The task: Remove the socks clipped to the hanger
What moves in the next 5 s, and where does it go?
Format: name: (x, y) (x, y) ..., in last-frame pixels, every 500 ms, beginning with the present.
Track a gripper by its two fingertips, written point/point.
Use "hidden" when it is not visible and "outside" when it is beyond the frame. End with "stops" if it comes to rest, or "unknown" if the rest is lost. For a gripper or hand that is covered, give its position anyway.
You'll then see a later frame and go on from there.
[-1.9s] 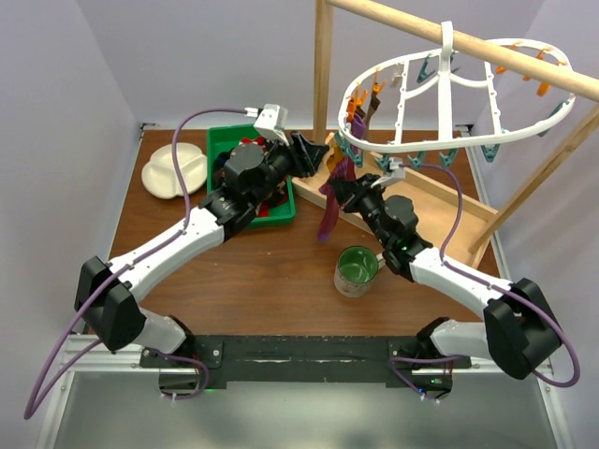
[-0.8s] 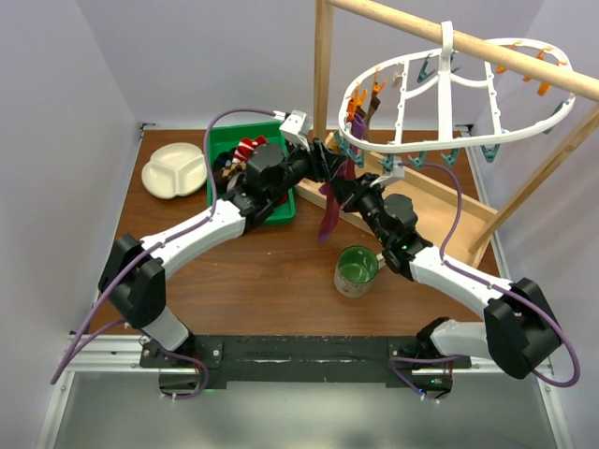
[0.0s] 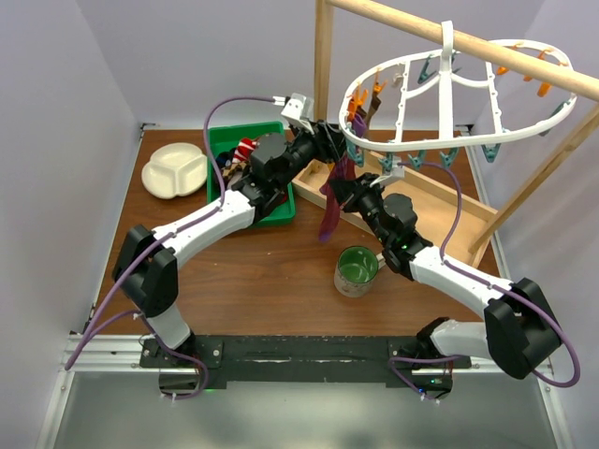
maroon sock with purple toe: (333, 194) (333, 194) (332, 195) (338, 199) (342, 198) (335, 199) (327, 199) (320, 201) (317, 197) (298, 199) (273, 147)
maroon sock with orange toe: (354, 152) (354, 152) (348, 152) (348, 152) (339, 155) (345, 153) (351, 151) stops
brown striped sock: (367, 127) (367, 127) (365, 127) (365, 127) (363, 127) (366, 127) (369, 126) (372, 125) (376, 124) stops
robot's left gripper: (339, 126)/(354, 131) (343, 125)/(353, 128) (343, 122)/(349, 124) (342, 121)/(348, 123) (342, 119)/(348, 121) (317, 133)/(337, 141) (292, 199)/(311, 206) (298, 201)/(317, 209) (307, 199)/(315, 202) (295, 192)/(295, 192) (266, 127)/(266, 127)
robot's right gripper: (331, 179)/(331, 179) (331, 180)/(331, 180) (331, 180)/(331, 180) (337, 185)/(337, 185) (337, 189)/(337, 189) (335, 190)/(335, 190) (322, 187)/(322, 187) (313, 192)/(313, 192) (306, 192)/(306, 192) (295, 191)/(309, 193) (313, 188)/(330, 191)

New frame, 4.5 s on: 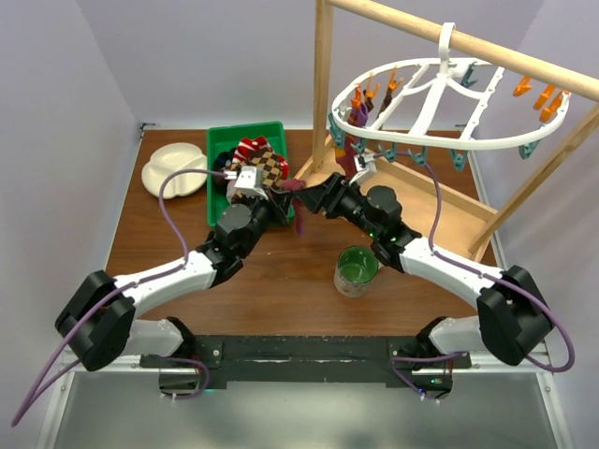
maroon sock with purple toe: (297, 199) (270, 141) (267, 151) (269, 163) (268, 164) (267, 166) (265, 163) stops
robot's left gripper: (292, 190)/(292, 190) (264, 122)/(264, 122) (257, 157)/(257, 157) (255, 174)/(255, 174) (242, 170)/(254, 165) (247, 152)/(263, 145) (314, 143)/(332, 147) (335, 136)/(355, 144) (349, 131)/(368, 142) (354, 129)/(361, 133) (349, 139)/(349, 139)
robot's right gripper: (296, 191)/(310, 192) (314, 189)/(331, 191) (324, 198)/(342, 200) (327, 200)/(346, 202) (329, 201)/(349, 203) (339, 198)/(360, 201) (362, 202)/(384, 207) (365, 209)/(388, 213) (364, 210)/(388, 214) (364, 210)/(388, 214) (359, 210)/(384, 214)

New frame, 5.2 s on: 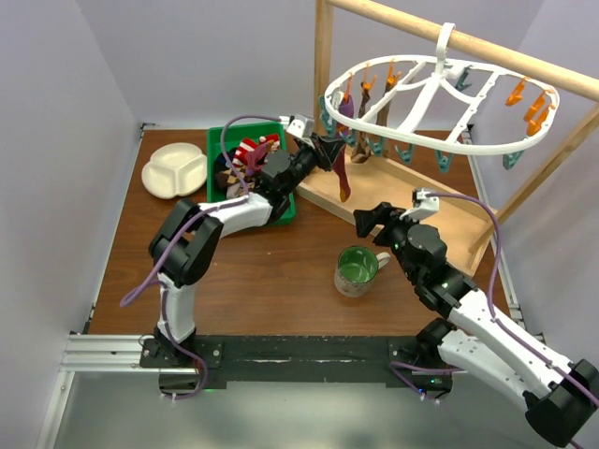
white round clip hanger: (442, 105) (447, 101) (450, 102) (452, 102) (454, 101) (456, 99) (456, 99) (457, 98) (455, 100) (452, 102) (449, 104)
maroon sock with orange toe: (342, 149) (335, 162) (325, 179) (324, 191) (327, 200) (334, 200) (335, 199) (335, 197) (332, 197) (328, 198) (324, 199)
brown striped sock: (381, 121) (366, 123) (354, 137) (352, 143) (354, 146) (354, 144) (354, 144) (354, 143) (350, 145) (344, 147) (338, 149)
second brown striped sock: (361, 127) (351, 130) (343, 144) (343, 151) (345, 153) (346, 152) (346, 151) (346, 151) (342, 152) (337, 153) (331, 155)
robot's left gripper: (345, 138)/(345, 138) (341, 148)/(341, 148) (331, 169)/(331, 169) (330, 178)/(330, 178) (334, 191)/(334, 191) (342, 188)/(342, 188) (343, 186)/(343, 186) (344, 186)/(344, 186) (324, 166)/(337, 170) (305, 130)/(318, 135) (304, 121)/(315, 128)
robot's right gripper: (356, 210)/(381, 214) (347, 194)/(374, 196) (335, 185)/(356, 182) (326, 187)/(342, 181) (339, 176)/(357, 170) (331, 172)/(349, 171) (329, 162)/(347, 164) (333, 162)/(343, 163) (341, 161)/(341, 161) (323, 168)/(323, 167) (319, 171)/(320, 171)

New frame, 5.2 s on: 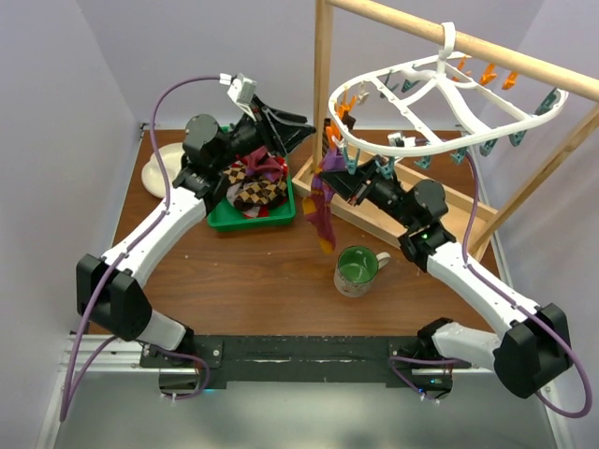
maroon sock with orange toe: (323, 199) (328, 200) (330, 205) (330, 206) (330, 206) (330, 206) (330, 206) (332, 210) (332, 215) stops
brown striped sock: (336, 150) (333, 155) (331, 158) (331, 158) (331, 158) (331, 158) (327, 159) stops
second brown striped sock: (328, 155) (325, 160) (325, 163) stops
robot's left gripper: (306, 119)/(315, 127) (320, 125)/(323, 136) (326, 130)/(326, 140) (338, 139)/(337, 149) (343, 134)/(340, 145) (344, 133)/(342, 142) (343, 133)/(341, 139) (342, 134)/(342, 134) stops
robot's right gripper: (320, 173)/(320, 172) (327, 177)/(327, 177) (328, 181)/(329, 181) (328, 181)/(329, 181) (328, 181)/(329, 181) (328, 182)/(329, 181) (328, 182)/(329, 181) (329, 185)/(329, 184) (330, 191)/(330, 191) stops

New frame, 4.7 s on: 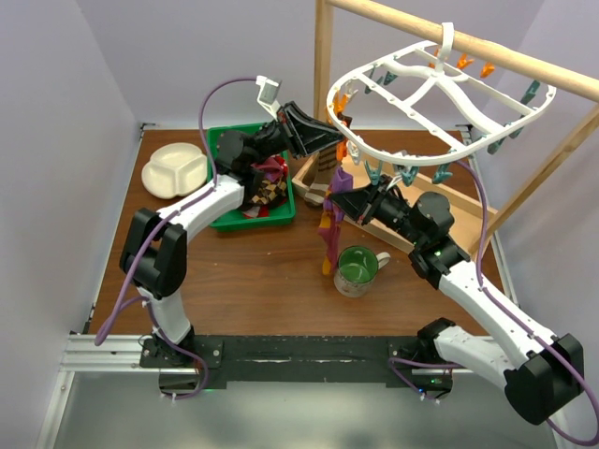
white round clip hanger: (441, 103) (441, 102) (441, 101) (441, 101) (445, 98) (448, 95) stops
maroon sock with orange toe: (332, 218) (333, 218) (332, 220) (328, 223) (325, 222) (321, 221) (319, 220) (320, 217) (304, 204) (276, 184) (251, 168)
robot's left gripper: (344, 133)/(344, 133) (344, 133)/(344, 133) (344, 133)/(344, 133) (343, 131)/(343, 136) (334, 138)/(336, 150) (307, 169)/(318, 182) (307, 203)/(318, 216) (321, 210)/(323, 212) (303, 193)/(303, 193) (272, 135)/(272, 135) (254, 167)/(254, 167)
robot's right gripper: (330, 194)/(331, 194) (331, 193)/(331, 193) (327, 196)/(328, 195) (322, 197)/(322, 197) (318, 199)/(319, 199) (314, 199)/(314, 199) (312, 196)/(313, 196) (314, 196)/(314, 196) (312, 193)/(321, 196) (316, 197)/(328, 200) (318, 204)/(330, 207)

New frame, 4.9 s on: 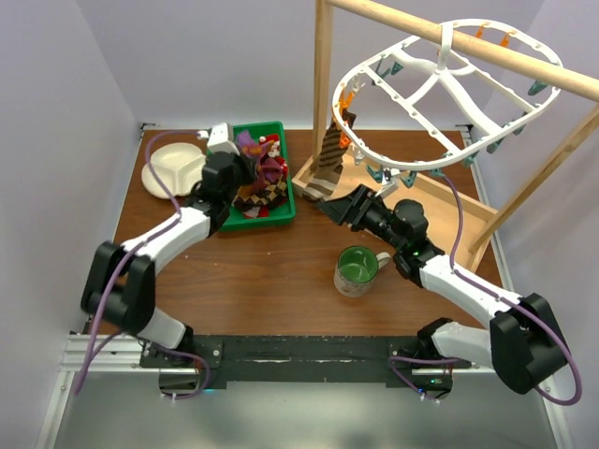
white round clip hanger: (448, 94) (453, 93) (449, 94) (452, 94) (451, 94) (449, 94) (431, 100) (431, 100) (438, 97) (447, 95) (448, 94)
maroon sock with orange toe: (251, 166) (253, 186) (255, 191) (255, 191) (256, 190) (256, 190) (256, 189) (253, 184) (250, 177) stops
brown striped sock: (331, 156) (338, 159) (332, 157) (337, 161) (333, 159) (334, 159) (326, 151) (329, 167) (338, 192) (342, 201) (340, 204)
second brown striped sock: (327, 160) (334, 163) (328, 161) (334, 163) (329, 162) (329, 163) (316, 157) (320, 168) (331, 187) (337, 194) (336, 197)
robot's left gripper: (254, 159)/(254, 159) (255, 190)/(257, 189) (237, 176)/(256, 171) (270, 150)/(288, 154) (321, 136)/(334, 146) (333, 136)/(333, 137) (326, 127)/(326, 127) (323, 145)/(323, 145) (342, 165)/(342, 165) (353, 174)/(353, 174) (354, 176)/(354, 176)
robot's right gripper: (318, 204)/(330, 207) (319, 206)/(332, 209) (319, 206)/(333, 208) (330, 210)/(345, 214) (343, 205)/(357, 210) (346, 205)/(361, 210) (352, 206)/(367, 208) (352, 205)/(366, 207) (354, 211)/(366, 213) (344, 208)/(358, 208) (326, 199)/(340, 197)

